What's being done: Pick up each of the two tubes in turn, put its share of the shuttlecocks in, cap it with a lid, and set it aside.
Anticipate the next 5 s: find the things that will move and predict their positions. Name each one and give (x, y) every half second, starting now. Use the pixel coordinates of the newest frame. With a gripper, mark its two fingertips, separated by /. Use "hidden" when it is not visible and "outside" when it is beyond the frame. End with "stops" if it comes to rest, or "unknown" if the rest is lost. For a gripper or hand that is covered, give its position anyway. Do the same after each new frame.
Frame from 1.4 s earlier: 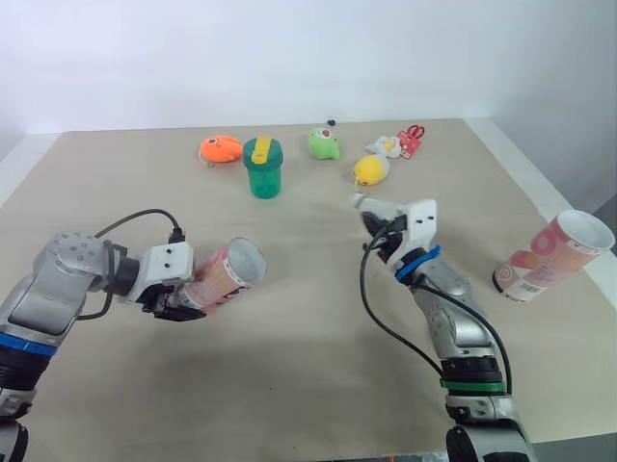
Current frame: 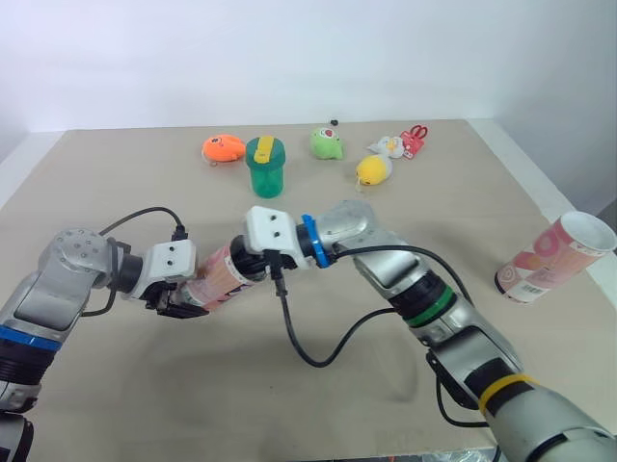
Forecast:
pink tube with purple X pattern: (217, 277) (249, 260) (281, 242) (290, 250) (292, 256) (295, 258) (300, 257) stops
white shuttlecock: hidden hidden (287, 216) (290, 229) (292, 236) (296, 237) hidden hidden hidden hidden hidden
round white lid: hidden hidden (474, 349) (475, 346) (472, 342) (415, 279) (338, 231) (305, 223) (303, 229) stops
left gripper: (209, 312)/(199, 275) (254, 296)/(233, 263) (299, 280)/(267, 252) (311, 283)/(278, 259) (313, 287)/(280, 264) (316, 289)/(283, 265) (319, 288)/(287, 264) stops
right gripper: (222, 270)/(218, 262) (304, 274)/(302, 262) (386, 278)/(386, 263) (453, 326)/(452, 286) (458, 339)/(457, 312) (401, 265)/(404, 253) (325, 211)/(328, 203) (293, 206)/(294, 198) (292, 216)/(292, 209) stops

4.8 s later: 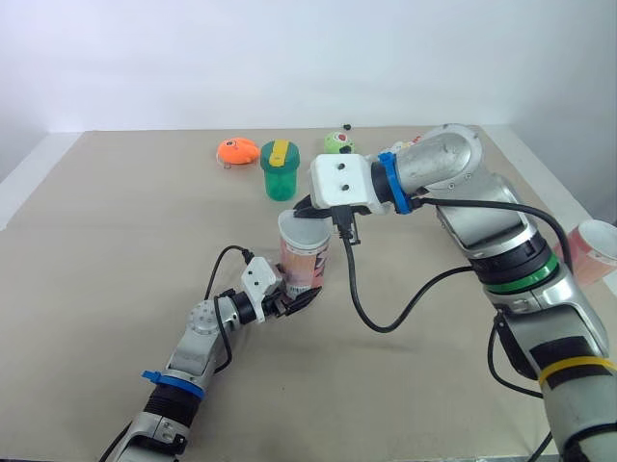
pink tube with purple X pattern: (304, 257) (303, 257) (303, 257) (304, 257) (302, 262) (300, 267) (300, 271) (306, 272) (320, 260) (415, 230) (461, 217)
round white lid: (305, 228) (304, 230) (304, 231) (305, 230) (303, 235) (301, 240) (301, 244) (309, 245) (327, 235) (433, 203) (484, 189)
left gripper: (322, 287)/(290, 264) (322, 287)/(290, 264) (323, 287)/(290, 264) (324, 288)/(291, 265) (307, 298)/(281, 270) (291, 308)/(271, 275) (281, 319)/(267, 280) (293, 327)/(281, 285) (278, 295)/(264, 256) (311, 271)/(292, 232) (323, 269)/(302, 230)
right gripper: (293, 216)/(293, 208) (290, 222)/(288, 208) (287, 229)/(282, 208) (298, 229)/(297, 223) (310, 247)/(312, 228) (322, 265)/(327, 234) (324, 287)/(334, 245) (290, 314)/(312, 275) (300, 295)/(324, 269) (380, 255)/(411, 243) (414, 253)/(451, 251)

